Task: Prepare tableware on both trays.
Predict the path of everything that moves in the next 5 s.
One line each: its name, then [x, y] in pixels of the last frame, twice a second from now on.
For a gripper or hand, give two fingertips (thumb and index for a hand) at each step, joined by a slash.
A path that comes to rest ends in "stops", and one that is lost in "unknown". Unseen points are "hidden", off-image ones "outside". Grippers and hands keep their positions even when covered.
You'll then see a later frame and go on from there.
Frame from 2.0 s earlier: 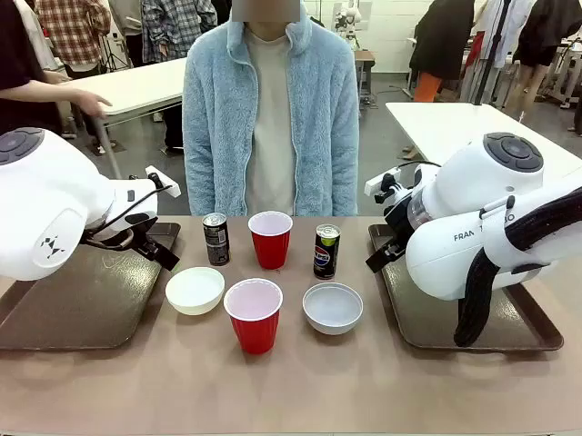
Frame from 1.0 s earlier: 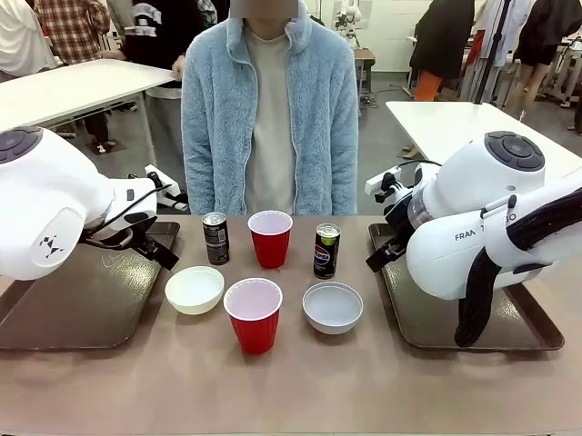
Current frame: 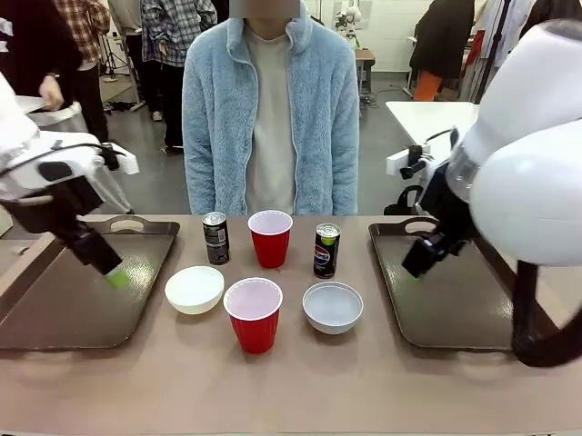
black Pepsi can: [216, 239] [216, 239] [216, 239] [216, 239] [216, 239] [216, 239] [216, 239] [216, 235] [215, 215] [240, 124] [194, 146]
hand on the left: outside outside outside outside outside outside [210, 185]/[205, 194] [228, 210]/[200, 228] [230, 209]/[216, 223] [260, 123]/[255, 133] [212, 134]/[202, 149]
robot's left gripper: [128, 279]/[100, 259] [116, 286]/[88, 266] [116, 254]/[94, 257] [45, 219]/[35, 251] [7, 229]/outside outside stops
robot's right gripper: [445, 250]/[408, 276] [462, 257]/[422, 283] [471, 257]/[432, 268] [536, 231]/[517, 203] [566, 273]/[554, 243] [577, 296]/[564, 265] [577, 297]/[561, 267] [577, 297]/[561, 266] [526, 244]/[487, 221] [440, 251]/[391, 246] [411, 268]/[364, 264]

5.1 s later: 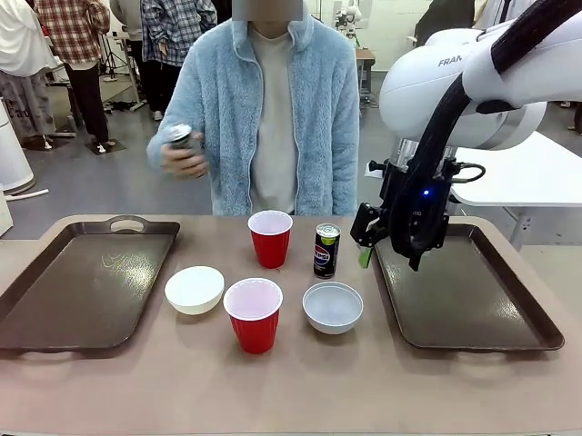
black Pepsi can: [185, 150] [85, 213] [81, 228] stops
black Pepsi can: [326, 251] [326, 251] [326, 251] [326, 251] [326, 251] [326, 251] [326, 251] [326, 251] [337, 246] [384, 230] [414, 238]
grey bowl: [333, 308] [333, 308] [333, 308] [333, 308] [333, 307] [341, 292] [370, 266] [421, 254] [477, 258] [471, 282] [491, 314]
hand on the left: [202, 136]/[192, 153] [96, 214]/[69, 213] [100, 231]/[56, 227] [119, 207]/[112, 199] outside outside outside outside outside outside outside
hand on the right: outside outside outside outside outside outside outside [315, 204]/[323, 211] [322, 245]/[341, 253] [369, 224]/[392, 234] [399, 227]/[433, 236]
robot's right gripper: [412, 268]/[365, 265] [406, 279]/[358, 278] [380, 303]/[344, 302] [370, 307]/[350, 307] [363, 307]/[359, 307] [365, 306]/[363, 306] [398, 256]/[396, 256] [456, 258]/[454, 258] [512, 261]/[510, 260] [494, 288]/[492, 288] [541, 335]/[538, 335]

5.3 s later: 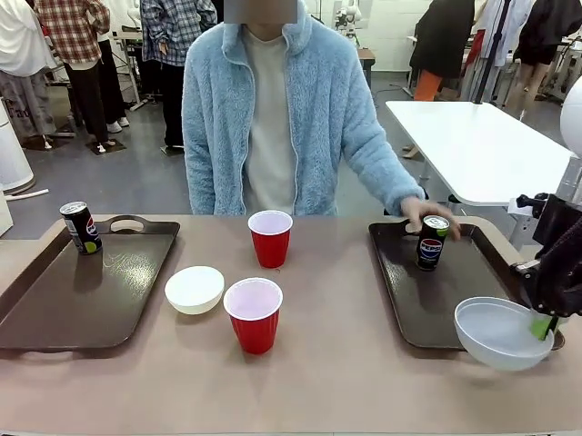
red plastic cup: [270, 239] [270, 239] [270, 239] [270, 239] [270, 239] [270, 239] [270, 239] [274, 239] [265, 172] [257, 106] [240, 139]
grey bowl: [504, 333] [474, 307] [455, 292] stops
hand on the left: outside outside outside outside outside outside outside [277, 223]/[263, 240] [278, 172]/[266, 182] [278, 120]/[269, 123] [251, 141]/[235, 154]
robot's left gripper: outside outside outside outside outside outside outside outside outside [39, 215]/[2, 242] [96, 226]/[56, 231]
robot's right gripper: [544, 337]/[541, 337] [504, 309]/[502, 309] [481, 298]/[479, 297] [485, 302]/[469, 297] [516, 284]/[473, 279] [534, 241]/[479, 240] [533, 242]/[479, 241] [533, 243]/[479, 241] [529, 239]/[477, 233] [552, 195]/[523, 162] outside

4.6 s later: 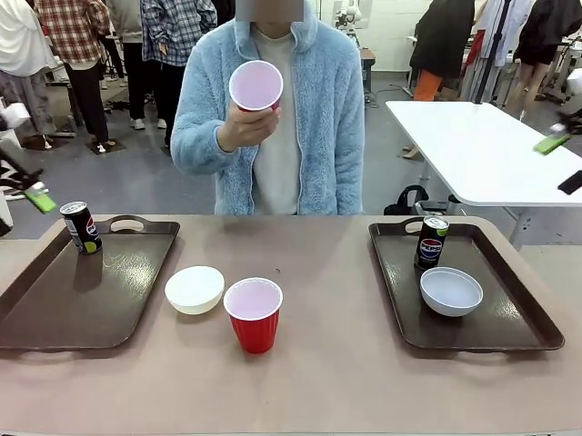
red plastic cup: [256, 93] [236, 151] [77, 255] [55, 260] stops
hand on the left: [278, 110]/[270, 112] [244, 149]/[226, 164] [105, 249]/[65, 243] [96, 258]/[69, 238] [206, 216]/[195, 221] outside outside outside outside outside outside
hand on the right: outside outside outside outside outside outside outside outside [315, 183]/[315, 192] [293, 221]/[305, 228] [252, 287]/[276, 323]
robot's left gripper: [52, 213]/[12, 236] [104, 233]/[65, 234] [47, 267]/[22, 255] [23, 278]/[1, 265] [46, 268]/[18, 257] [118, 259]/[85, 249] [154, 279]/[120, 269] [159, 283]/[124, 274] [178, 281]/[145, 271] [188, 288]/[163, 280] [181, 284]/[172, 281]
robot's right gripper: [565, 191]/[543, 153] outside stops

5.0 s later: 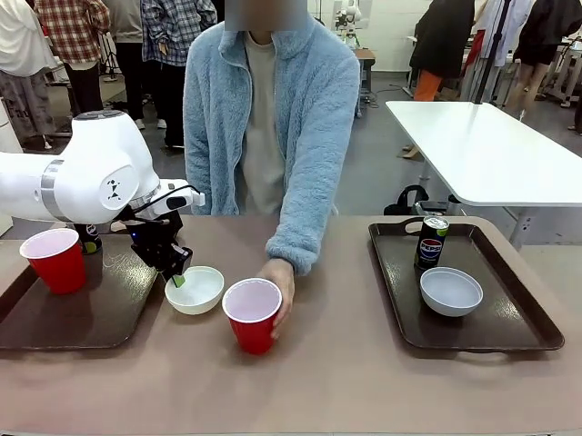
black Pepsi can: [432, 243] [432, 243] [432, 243] [432, 243] [437, 243] [445, 243] stops
red plastic cup: [253, 314] [259, 249] [277, 130] [356, 187] [400, 235] [411, 246] stops
white bowl: [195, 291] [190, 289] [110, 269] [83, 291] [84, 305] [95, 309] stops
hand on the right: [252, 287]/[276, 323] [266, 231]/[286, 264] [281, 126]/[277, 146] [345, 175]/[370, 193] [380, 212]/[414, 224] [390, 213]/[408, 216] outside outside outside outside outside
robot's left gripper: [181, 284]/[172, 281] [172, 278]/[169, 277] [88, 249]/[84, 248] [52, 285]/[48, 284] [65, 293]/[62, 293] [77, 301]/[66, 300] [84, 293]/[65, 292] [81, 279]/[43, 273] [67, 253]/[26, 245] [65, 252]/[24, 245] [59, 201]/[25, 214]

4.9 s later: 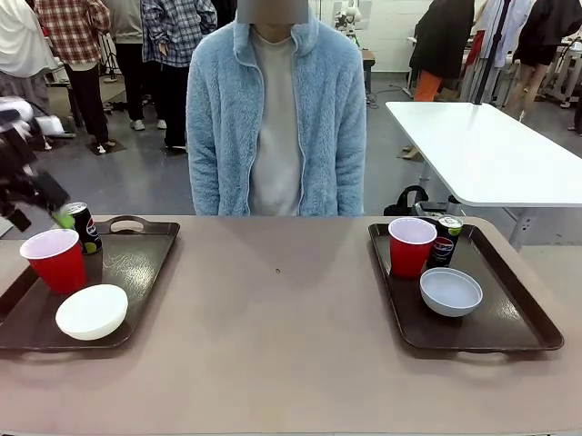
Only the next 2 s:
robot's left gripper: [67, 223]/[29, 227] [13, 165]/outside outside outside outside

